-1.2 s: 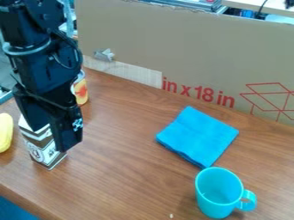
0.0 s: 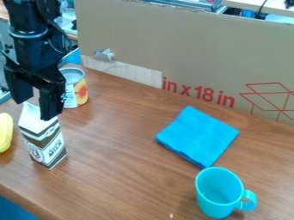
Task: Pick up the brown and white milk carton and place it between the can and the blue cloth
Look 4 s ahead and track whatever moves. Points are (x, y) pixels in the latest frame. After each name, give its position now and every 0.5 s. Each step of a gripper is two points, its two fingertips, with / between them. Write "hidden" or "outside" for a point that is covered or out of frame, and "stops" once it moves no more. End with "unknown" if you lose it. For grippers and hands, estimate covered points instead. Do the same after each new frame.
brown and white milk carton: (43, 137) (44, 138) (46, 138) (46, 138) (59, 116) (101, 98) (117, 92) (123, 92) (124, 93)
black robot gripper: (21, 102)/(46, 119) (19, 105)/(44, 121) (20, 113)/(43, 127) (21, 119)/(43, 130) (32, 98)/(53, 107) (78, 82)/(98, 91) (98, 77)/(117, 85) (106, 77)/(125, 85) (106, 73)/(125, 80)

